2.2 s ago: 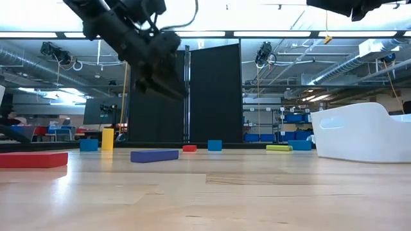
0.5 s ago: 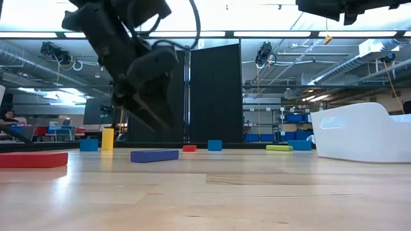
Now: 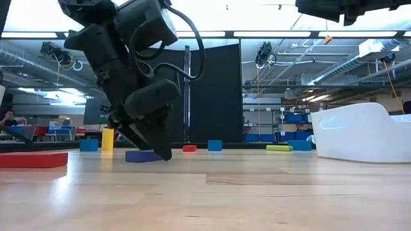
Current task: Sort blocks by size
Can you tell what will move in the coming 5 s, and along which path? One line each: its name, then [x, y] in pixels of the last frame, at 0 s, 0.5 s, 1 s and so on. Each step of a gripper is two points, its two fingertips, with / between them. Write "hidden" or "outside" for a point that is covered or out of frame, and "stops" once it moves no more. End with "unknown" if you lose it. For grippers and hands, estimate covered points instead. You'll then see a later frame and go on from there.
long purple block: [149, 156] [152, 155] [252, 91] [323, 91] [352, 95] hidden hidden hidden hidden hidden hidden
robot's left gripper: [157, 159]/[171, 160] [164, 160]/[169, 161] [264, 88]/[270, 84] [349, 76]/[357, 71] [352, 86]/[374, 74] [334, 57]/[335, 56] [209, 36]/[209, 35] [164, 31]/[164, 30] [160, 31]/[160, 30] stops
robot's right gripper: [296, 3]/[299, 9] [297, 2]/[299, 8] outside outside outside outside outside [249, 21]/[253, 27] [231, 63]/[235, 69] [199, 95]/[206, 97] [179, 108]/[186, 109]

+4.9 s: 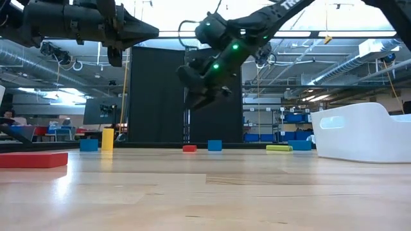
long lime green block: [279, 148] [279, 148] [279, 148] [279, 148] [279, 148] [279, 148] [279, 148] [279, 148] [277, 148] [271, 103] [344, 95]
robot's left gripper: [159, 32]/[159, 31] [159, 32]/[159, 31] [153, 32]/[153, 32] [147, 36]/[147, 36] [147, 36]/[147, 36] [147, 47]/[147, 46] [147, 49]/[147, 48] [147, 48]/[147, 48] [147, 48]/[147, 48] [147, 50]/[147, 49] [147, 53]/[147, 52]
robot's right gripper: [185, 107]/[192, 108] [179, 118]/[186, 118] [181, 94]/[187, 95] [251, 27]/[250, 35] [269, 51]/[273, 56] [281, 112]/[288, 113] [267, 136]/[278, 133] [276, 151]/[285, 148] [276, 152]/[280, 151] [257, 116]/[258, 117] [345, 97]/[343, 99]

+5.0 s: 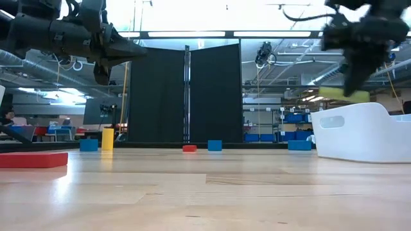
long yellow block: [108, 139] [108, 139] [108, 139] [108, 139] [108, 139] [109, 139] [127, 132] [192, 105] [292, 70] [340, 109] hidden
robot's left gripper: [147, 53]/[147, 52] [147, 60]/[148, 57] [127, 88]/[140, 83] [109, 116]/[124, 116] [102, 130]/[118, 131] [103, 138]/[117, 139] [113, 138]/[120, 137] [183, 97]/[187, 91] [294, 64]/[301, 54] [334, 92]/[352, 77] [298, 72]/[309, 61]
robot's right gripper: [345, 97]/[343, 99] [355, 108]/[355, 117] [283, 50]/[281, 68] [257, 47]/[253, 65] [257, 43]/[254, 60] [257, 43]/[254, 60] [257, 42]/[254, 59] outside/[265, 13] outside outside outside

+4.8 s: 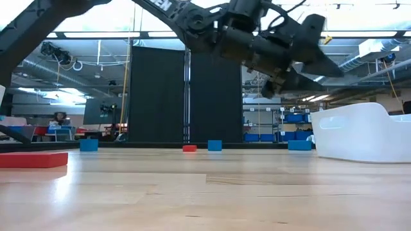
long red block: [32, 160] [32, 160] [32, 160] [32, 160] [32, 160] [32, 160] [31, 159] [147, 120] [293, 71] [331, 108] hidden
robot's left gripper: [325, 86]/[344, 71] [228, 63]/[231, 54] [138, 104]/[128, 96] [90, 139]/[59, 134] [60, 159]/[24, 160] [63, 164]/[33, 166] [58, 165]/[44, 166] [172, 123]/[169, 126] [309, 46]/[317, 40] [337, 73]/[353, 62] [265, 52]/[271, 43]
robot's right gripper: outside outside [268, 7]/[262, 25] [269, 5]/[262, 23] [269, 4]/[262, 22] [269, 4]/[262, 22] [269, 4]/[262, 22] outside outside outside outside

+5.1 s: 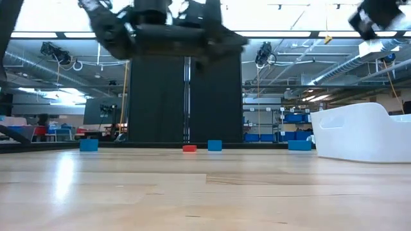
robot's left gripper: [245, 47]/[250, 39] [207, 15]/[209, 5] outside outside outside outside outside outside outside [100, 92]/[108, 91] [88, 119]/[102, 123]
robot's right gripper: outside/[357, 4] outside outside outside outside [209, 6]/[209, 23] outside outside outside/[80, 5] outside/[241, 13] outside

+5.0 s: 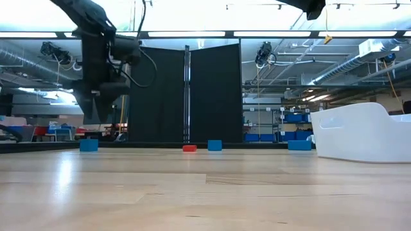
small blue block: [89, 145] [89, 145] [89, 145] [85, 105] [82, 65] hidden hidden hidden hidden hidden hidden
robot's left gripper: [88, 119]/[102, 123] [79, 137]/[95, 142] [82, 149]/[94, 152] [97, 149]/[103, 149] [117, 85]/[115, 77] outside outside outside outside outside outside
robot's right gripper: outside outside outside outside outside outside outside/[301, 13] outside outside outside outside

